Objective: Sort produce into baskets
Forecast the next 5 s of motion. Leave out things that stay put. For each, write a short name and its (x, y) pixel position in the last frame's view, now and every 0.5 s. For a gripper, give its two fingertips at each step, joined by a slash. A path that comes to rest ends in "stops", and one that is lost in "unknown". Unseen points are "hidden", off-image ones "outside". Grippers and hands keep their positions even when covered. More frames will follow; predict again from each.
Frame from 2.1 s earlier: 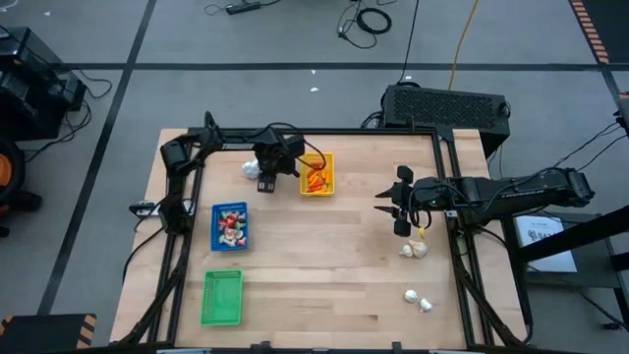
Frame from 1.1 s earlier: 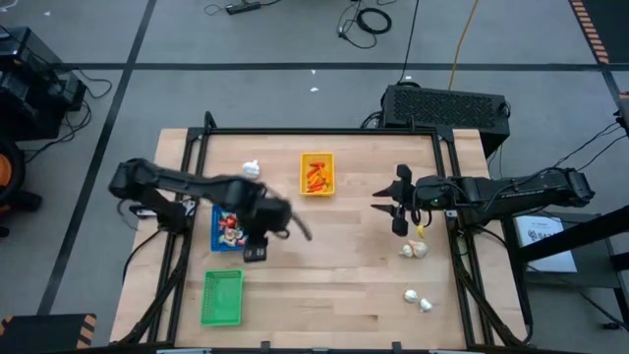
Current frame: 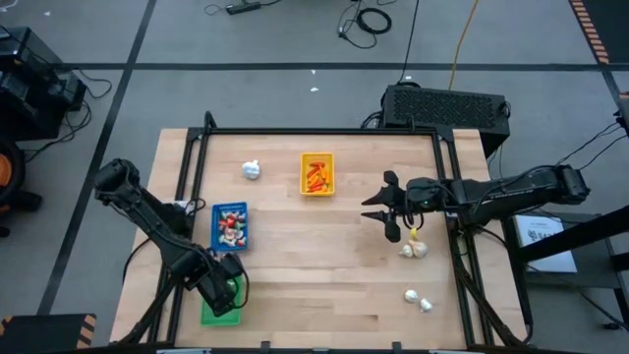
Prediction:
robot's left gripper: (224, 284)/(227, 293) (220, 281)/(223, 290) (220, 277)/(224, 291) (264, 249)/(265, 265) (318, 224)/(317, 240) (339, 212)/(339, 228) stops
robot's right gripper: (361, 214)/(361, 205) (361, 214)/(361, 205) (361, 214)/(361, 205) (370, 228)/(370, 221) (393, 262)/(393, 254) (409, 279)/(410, 273) (409, 296)/(413, 292) (409, 296)/(414, 290) (408, 294)/(417, 283) (407, 300)/(420, 285) (407, 300)/(415, 292)

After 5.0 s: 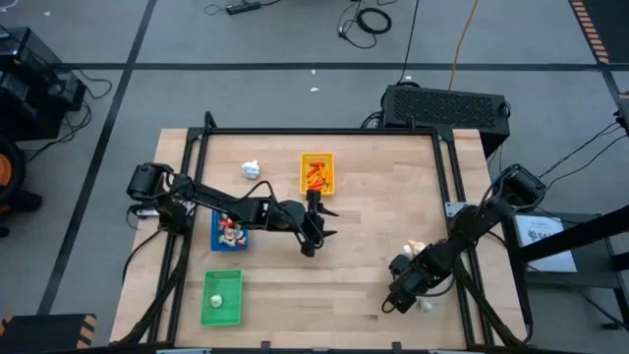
white garlic bulb: hidden hidden hidden hidden (355, 255) (352, 251) (351, 249) (351, 249) (318, 256) (294, 261) hidden
robot's left gripper: (339, 216)/(337, 232) (338, 216)/(336, 232) (341, 219)/(339, 235) (346, 244)/(339, 260) (353, 247)/(348, 263) (354, 245)/(349, 261) (354, 243)/(350, 259) (353, 243)/(351, 253) (342, 247)/(340, 256) (280, 265)/(280, 275) (232, 281)/(236, 289)
robot's right gripper: (407, 300)/(415, 292) (411, 311)/(417, 304) (386, 290)/(390, 284) (361, 266)/(362, 258) (352, 259)/(352, 251) (348, 250)/(349, 243) (348, 249)/(348, 242) (347, 250)/(348, 240) (348, 242)/(350, 228) (347, 230)/(350, 214) (352, 231)/(355, 216)

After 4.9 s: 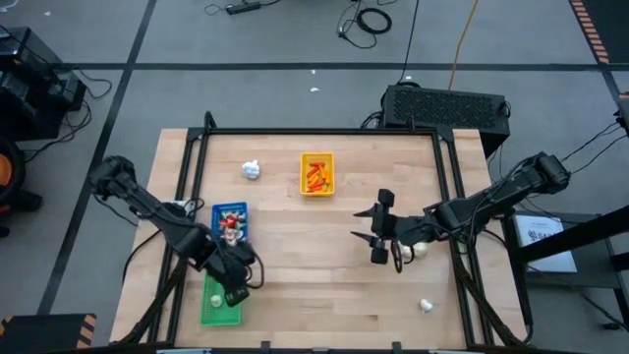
robot's left gripper: (241, 279)/(244, 287) (224, 287)/(228, 296) (218, 283)/(226, 296) (233, 276)/(237, 291) (285, 234)/(286, 251) (289, 216)/(290, 232) (310, 221)/(308, 237) (314, 227)/(310, 243) (313, 232)/(309, 248) stops
robot's right gripper: (352, 231)/(354, 216) (352, 227)/(354, 212) (351, 220)/(354, 205) (354, 246)/(352, 231) (373, 259)/(371, 244) (405, 269)/(408, 256) (413, 275)/(419, 264) (405, 256)/(409, 242) stops

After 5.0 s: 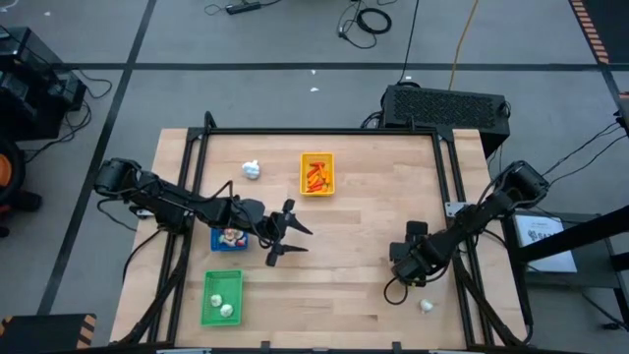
white garlic bulb: hidden hidden (352, 272) (339, 277) (339, 276) stops
robot's left gripper: (313, 235)/(308, 251) (314, 235)/(309, 251) (325, 243)/(320, 260) (332, 258)/(326, 274) (338, 264)/(332, 279) (341, 267)/(333, 285) (343, 269)/(335, 285) (347, 273)/(338, 289) (347, 270)/(340, 284) stops
robot's right gripper: (408, 258)/(409, 245) (398, 257)/(398, 249) (351, 278)/(351, 269) (338, 283)/(336, 274) (337, 283)/(336, 273) (337, 283)/(336, 273) (337, 282)/(335, 273) (333, 278)/(332, 269) (335, 280)/(333, 271) stops

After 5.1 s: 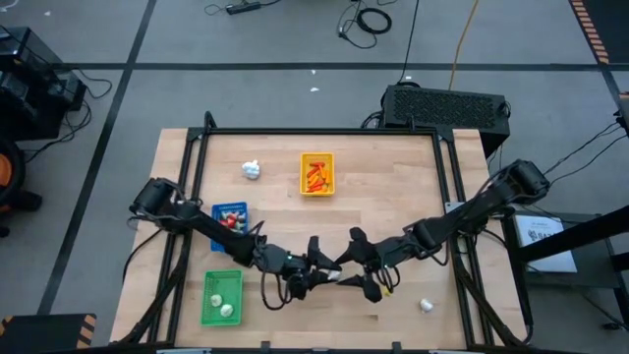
white garlic bulb: (333, 275) (294, 263) (264, 256) hidden hidden hidden (228, 299) stops
robot's left gripper: (342, 270)/(339, 280) (305, 259)/(300, 271) (241, 252)/(240, 265) (226, 273)/(226, 286) (229, 281)/(229, 293) (228, 276)/(230, 295) (248, 259)/(248, 279) (291, 230)/(289, 251) (310, 226)/(307, 246) (321, 234)/(317, 254) (323, 234)/(320, 254)
robot's right gripper: (337, 283)/(334, 265) (339, 279)/(335, 260) (339, 276)/(336, 257) (341, 276)/(338, 256) (343, 276)/(339, 256) (344, 275)/(340, 256) (344, 272)/(342, 253) (363, 267)/(367, 252) (397, 296)/(407, 284) (410, 269)/(420, 256) (410, 281)/(421, 270)

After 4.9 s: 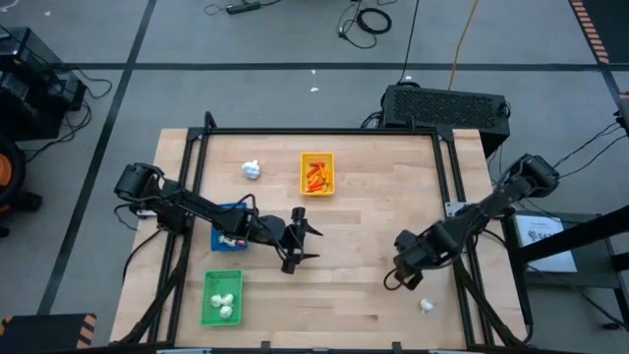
white garlic bulb: (426, 306) hidden hidden hidden hidden (339, 265) (336, 262) (333, 258) (330, 256) (328, 255) (326, 254)
robot's left gripper: (323, 236)/(319, 256) (324, 233)/(321, 253) (325, 234)/(321, 254) (325, 233)/(321, 253) (330, 244)/(324, 264) (336, 257)/(329, 278) (338, 256)/(331, 277) (338, 254)/(332, 275) (337, 251)/(334, 272) (336, 247)/(334, 266) (335, 248)/(335, 261)
robot's right gripper: (411, 273)/(421, 260) (418, 304)/(431, 294) (421, 311)/(434, 302) (424, 308)/(429, 303) (386, 292)/(389, 288) (337, 270)/(338, 263) (332, 262)/(334, 256) (328, 259)/(330, 254) (327, 257)/(329, 253) (324, 252)/(326, 248) (324, 251)/(326, 247)

